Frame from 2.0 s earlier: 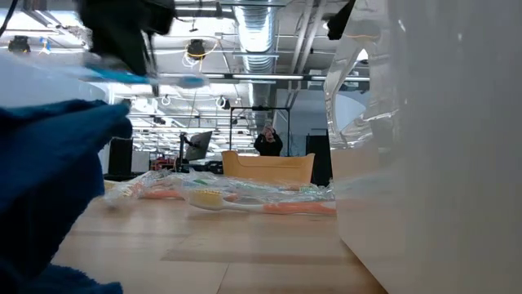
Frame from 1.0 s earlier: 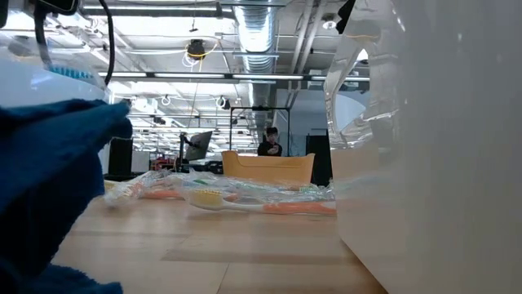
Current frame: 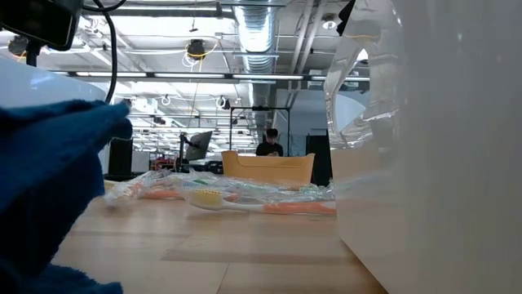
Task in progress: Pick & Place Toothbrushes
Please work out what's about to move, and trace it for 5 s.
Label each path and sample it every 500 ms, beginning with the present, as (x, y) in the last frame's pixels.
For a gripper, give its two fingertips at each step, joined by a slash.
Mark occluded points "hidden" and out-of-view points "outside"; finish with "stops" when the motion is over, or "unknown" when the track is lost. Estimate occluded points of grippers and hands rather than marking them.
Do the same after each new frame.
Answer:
robot's left gripper: outside outside outside outside (184, 12)/(188, 6) outside outside (280, 29)/(282, 27) (277, 33)/(280, 32) (279, 27)/(282, 25) outside
robot's right gripper: (341, 20)/(337, 32) (341, 20)/(337, 32) (341, 21)/(337, 33) (343, 24)/(339, 36) (340, 25)/(335, 33) (330, 40)/(331, 44) (313, 29)/(314, 31) (305, 38)/(305, 38) (289, 72)/(290, 73) (293, 39)/(293, 41) outside/(302, 4)

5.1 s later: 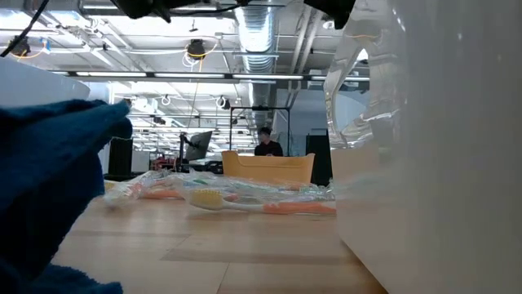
orange and white wrapped toothbrush: (215, 183) (215, 183) (215, 183) (215, 183) (215, 183) (215, 183) (215, 183) (215, 182) (217, 165) (222, 135) (230, 94)
robot's left gripper: outside outside (253, 80)/(255, 77) (245, 126)/(249, 125) (230, 160)/(235, 160) (224, 166)/(229, 166) (216, 187)/(221, 187) (217, 186)/(221, 186) (222, 177)/(223, 177) (232, 137)/(233, 136) (247, 99)/(248, 98)
robot's right gripper: outside outside (351, 29)/(345, 43) (351, 51)/(349, 64) stops

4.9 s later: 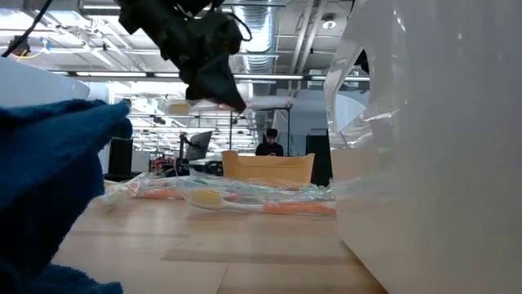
orange and white wrapped toothbrush: (228, 105) (241, 50) (237, 29) (233, 8) hidden hidden hidden hidden hidden hidden hidden
robot's left gripper: (242, 109)/(243, 109) (255, 53)/(255, 52) (280, 5)/(280, 4) outside outside outside outside outside outside outside outside
robot's right gripper: (351, 49)/(348, 62) (359, 58)/(356, 71) (348, 42)/(344, 55) (349, 44)/(345, 57) (355, 51)/(351, 64) (360, 56)/(355, 68) (362, 59)/(358, 71) stops

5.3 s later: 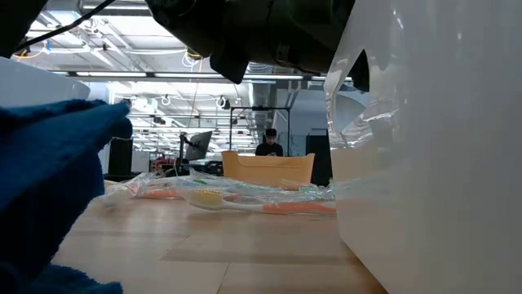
robot's right gripper: (363, 60)/(359, 72) (363, 61)/(359, 73) (409, 70)/(403, 84) outside outside outside outside outside stops

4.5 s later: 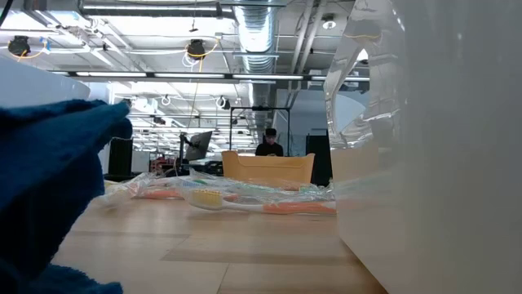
robot's right gripper: outside outside outside outside outside outside outside (507, 67)/(507, 67) outside outside outside

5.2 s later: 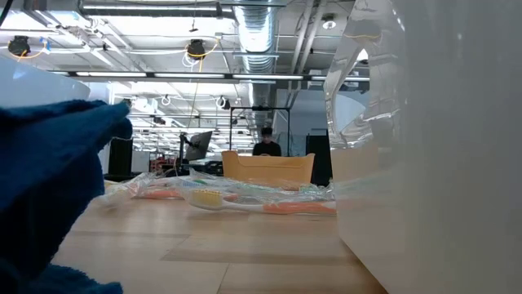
robot's right gripper: outside outside (356, 38)/(356, 38) (362, 56)/(362, 56) (369, 108)/(369, 108) (364, 114)/(364, 114) (378, 124)/(378, 124) (375, 125)/(375, 125) (379, 163)/(379, 163) stops

